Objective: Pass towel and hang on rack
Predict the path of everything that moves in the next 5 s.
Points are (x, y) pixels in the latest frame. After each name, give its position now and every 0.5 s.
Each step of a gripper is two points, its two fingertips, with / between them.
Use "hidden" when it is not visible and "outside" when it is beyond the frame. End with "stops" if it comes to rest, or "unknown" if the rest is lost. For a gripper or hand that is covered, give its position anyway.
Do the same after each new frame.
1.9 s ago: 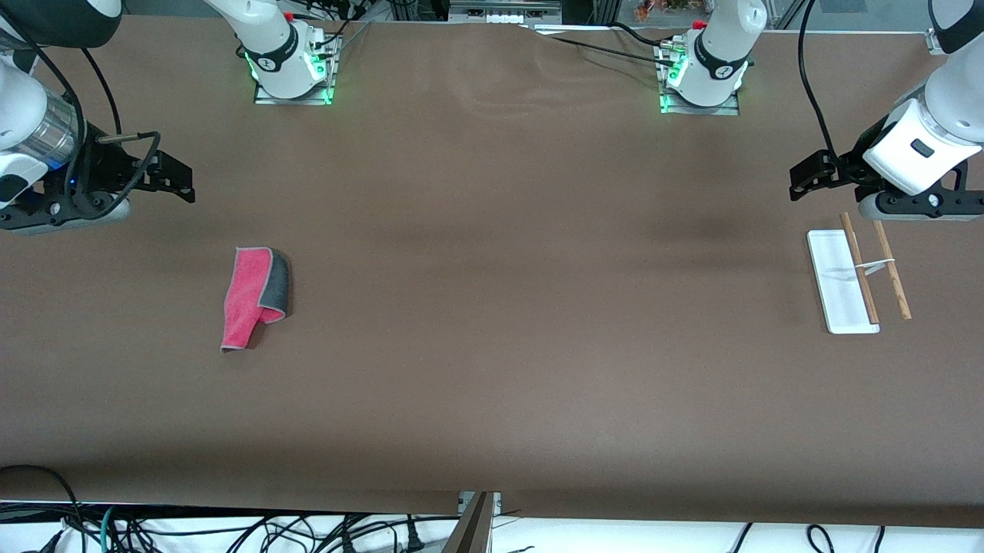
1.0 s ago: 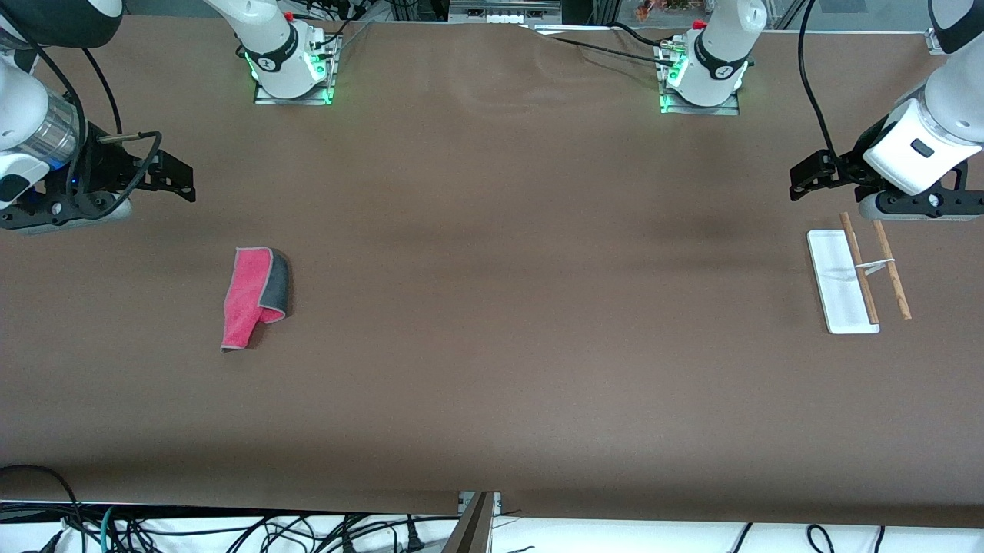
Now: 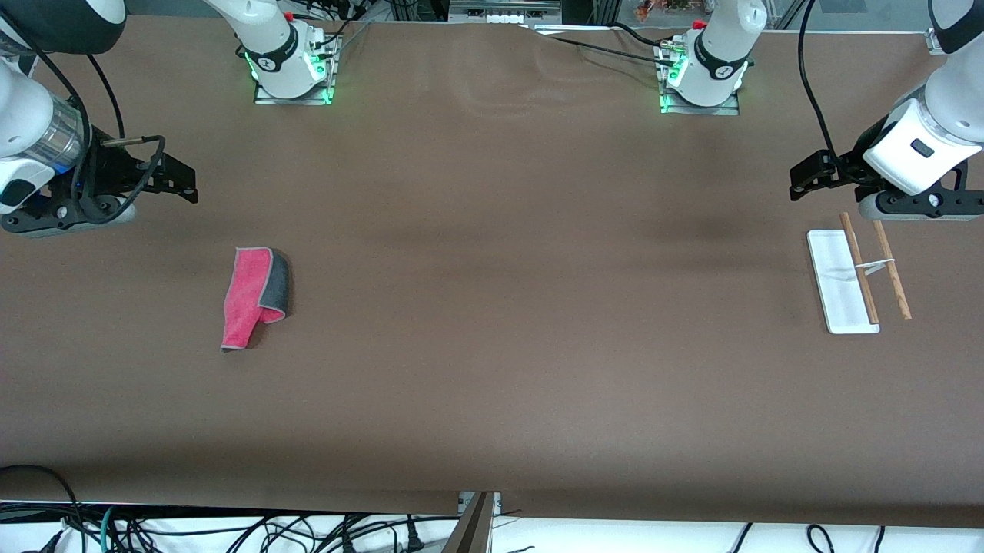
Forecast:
robot's right gripper: (134, 208)/(193, 198) (134, 208)/(193, 199) (134, 208)/(193, 199) (158, 232)/(213, 223) (226, 283)/(270, 277) (246, 293)/(286, 289) (248, 301)/(287, 297) (253, 305)/(288, 302) (260, 305)/(285, 303) (246, 310)/(280, 306) (255, 307)/(286, 303)

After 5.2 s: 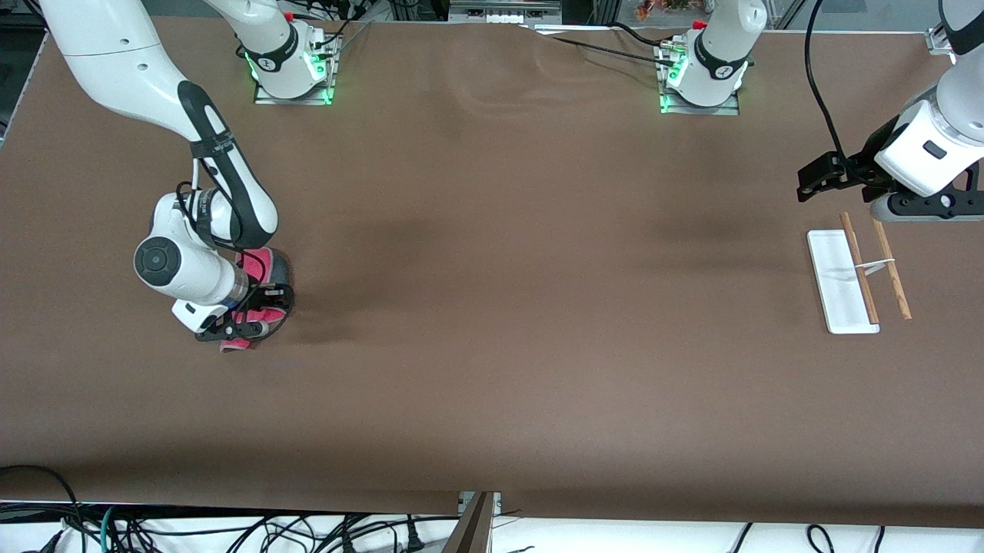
pink and gray towel: (254, 293) (254, 295) (258, 297) (286, 294) (359, 244) (442, 206) (507, 198) (519, 192) (535, 192) stops
robot's left gripper: (800, 195)/(859, 196) (800, 195)/(859, 196) (801, 196)/(860, 196) (800, 195)/(859, 195) (790, 194)/(848, 195) (725, 181)/(779, 190) (644, 198)/(693, 217) (604, 189)/(646, 221) (593, 179)/(624, 225) (609, 195)/(622, 248) (602, 212)/(599, 263)
robot's right gripper: (259, 307)/(284, 304) (272, 305)/(273, 305) (257, 298)/(258, 298) (247, 269)/(248, 269) (316, 214)/(317, 214) (428, 163)/(429, 164) (500, 150)/(501, 151) (519, 148)/(520, 148) (533, 144)/(533, 145) (533, 146)/(534, 146) (531, 153)/(532, 153)

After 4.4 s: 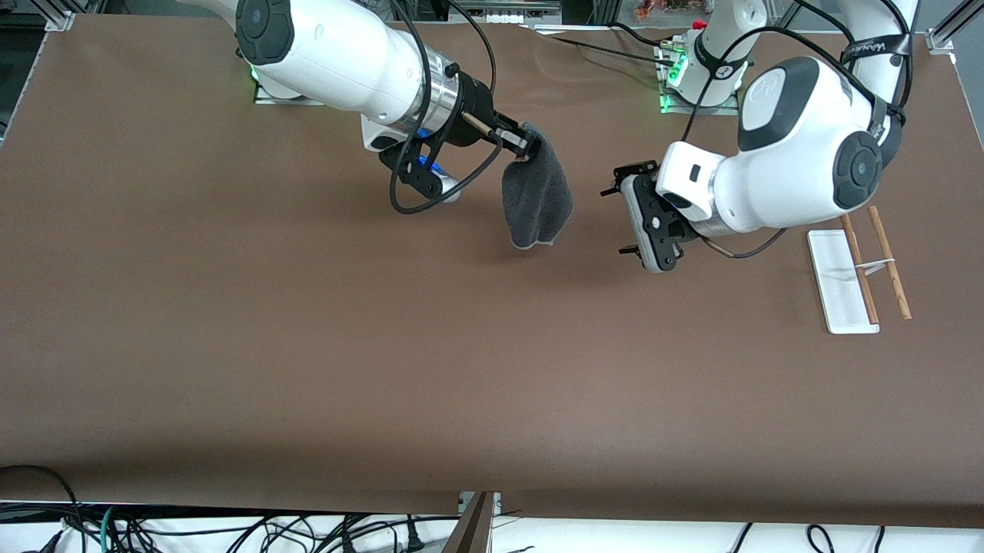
pink and gray towel: (537, 192) (533, 193) (529, 194) (528, 195) (534, 196) (537, 197) (535, 197) (533, 198) (532, 198) (538, 246) (568, 249)
robot's left gripper: (606, 193)/(622, 246) (607, 207)/(607, 259) (579, 217)/(574, 265) (547, 215)/(544, 260) (545, 222)/(543, 264) (541, 222)/(539, 261) (540, 227)/(538, 247) (538, 237)/(538, 238) (538, 238)/(538, 238) (538, 238)/(538, 239) (562, 228)/(562, 229)
robot's right gripper: (534, 145)/(534, 146) (532, 151)/(533, 152) (531, 154)/(531, 155) (537, 151)/(538, 151) (536, 152)/(537, 153) (536, 152)/(537, 153) (535, 153)/(536, 154) (535, 153)/(536, 154) (534, 154)/(536, 154) (505, 155)/(533, 180) (403, 182)/(437, 217)

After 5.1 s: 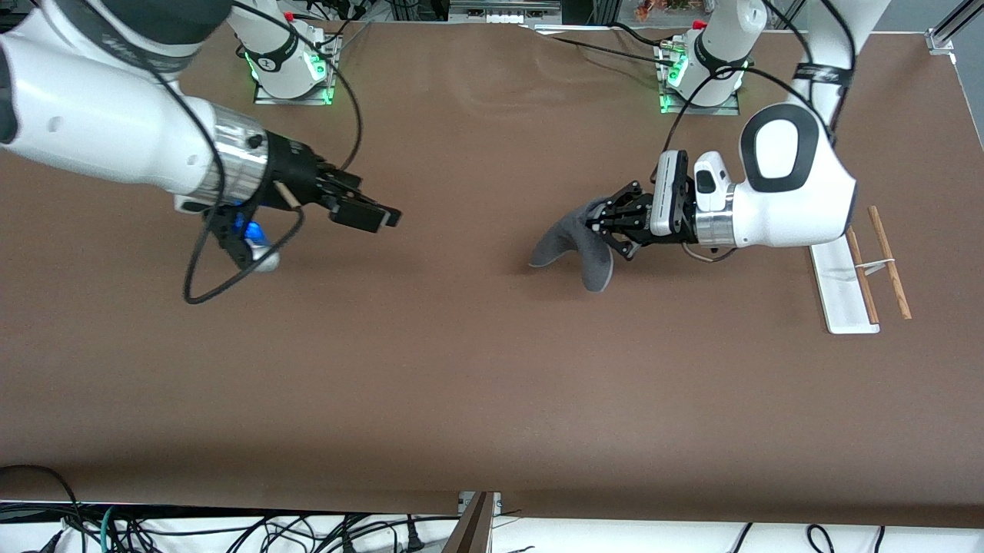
pink and gray towel: (577, 244) (642, 253) (709, 263) (772, 282) (821, 286) (866, 265) (870, 259) (866, 259) stops
robot's left gripper: (579, 222)/(579, 223) (636, 212)/(635, 213) (732, 243)/(732, 243) (819, 256)/(819, 257) (899, 243)/(899, 244) (936, 239)/(936, 240) (952, 240)/(953, 241) (940, 248)/(943, 254) (961, 247)/(981, 281) (916, 256)/(942, 299) (868, 222)/(908, 259)
robot's right gripper: (360, 185)/(397, 217) (240, 178)/(288, 191) (122, 163)/(182, 166) (116, 164)/(180, 165) (106, 167)/(171, 164) (114, 163)/(178, 160) (114, 163)/(179, 160) (113, 165)/(177, 161) stops

